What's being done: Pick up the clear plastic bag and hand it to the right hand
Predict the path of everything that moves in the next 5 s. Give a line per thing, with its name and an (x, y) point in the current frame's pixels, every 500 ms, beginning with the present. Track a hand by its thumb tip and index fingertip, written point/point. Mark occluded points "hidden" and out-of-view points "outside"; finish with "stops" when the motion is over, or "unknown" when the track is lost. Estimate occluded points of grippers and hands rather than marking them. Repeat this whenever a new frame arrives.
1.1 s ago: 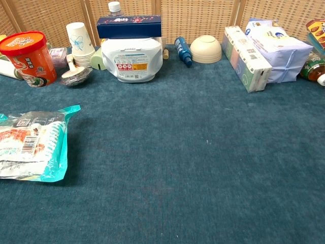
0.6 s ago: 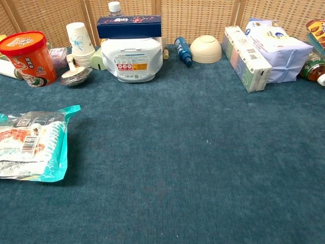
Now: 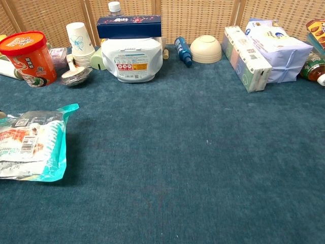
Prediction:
clear plastic bag with teal edges: (25, 145) (31, 138) (38, 132) (62, 103) (102, 78) (167, 83) (196, 84) (203, 82) (219, 86) (215, 91) (222, 95)
left robot hand: (0, 170)/(6, 116) (0, 166)/(19, 115) (0, 155)/(14, 114) (18, 127)/(33, 82) (55, 104)/(74, 56) (116, 106)/(133, 61) (146, 108)/(158, 66) (154, 106)/(163, 66) (167, 107)/(174, 68) (169, 102)/(177, 65) (156, 95)/(169, 47)
right robot hand: outside outside outside outside outside (324, 120)/(311, 41) (321, 120)/(290, 41) (289, 116)/(259, 33) (270, 108)/(246, 39) (268, 106)/(244, 76) (264, 98)/(252, 70)

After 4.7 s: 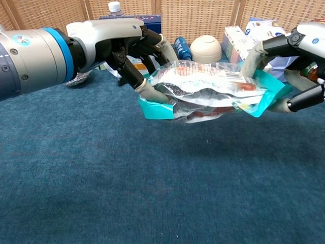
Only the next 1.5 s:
clear plastic bag with teal edges: (212, 90) (230, 98) (239, 89) (237, 65)
left robot hand: (168, 100)/(178, 64) (145, 90)/(161, 32) (85, 71)/(100, 8) outside
right robot hand: (264, 106)/(244, 76) (263, 92)/(260, 65) (264, 70)/(269, 41) (260, 40)/(267, 11)

